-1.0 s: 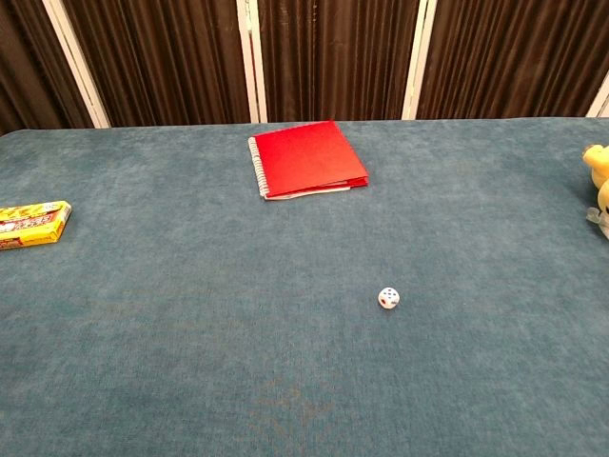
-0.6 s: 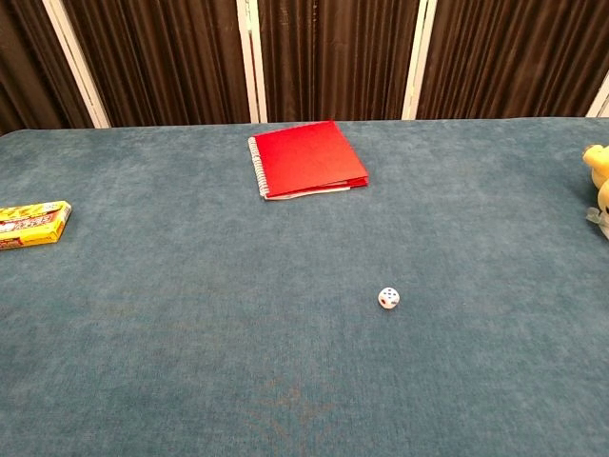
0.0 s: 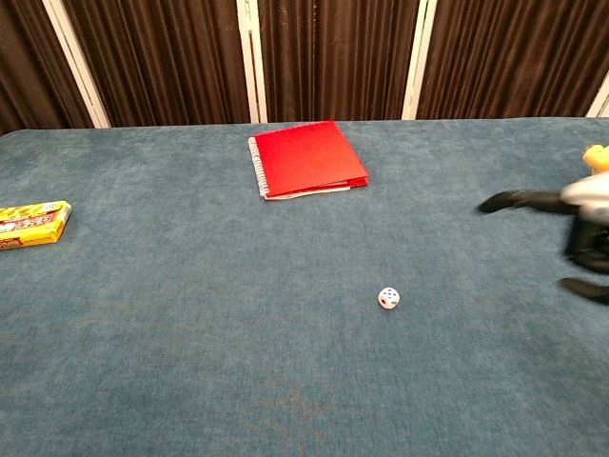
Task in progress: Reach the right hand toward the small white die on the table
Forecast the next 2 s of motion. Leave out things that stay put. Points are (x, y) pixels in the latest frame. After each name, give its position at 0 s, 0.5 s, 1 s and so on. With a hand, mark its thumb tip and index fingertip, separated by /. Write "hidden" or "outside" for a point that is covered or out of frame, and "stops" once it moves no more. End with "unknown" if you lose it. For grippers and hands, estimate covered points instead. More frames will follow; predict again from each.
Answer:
white and black robot hand: (559, 282)/(479, 208) (449, 312)/(373, 256) (455, 336)/(383, 283) (460, 343)/(388, 292) (467, 355)/(391, 302)

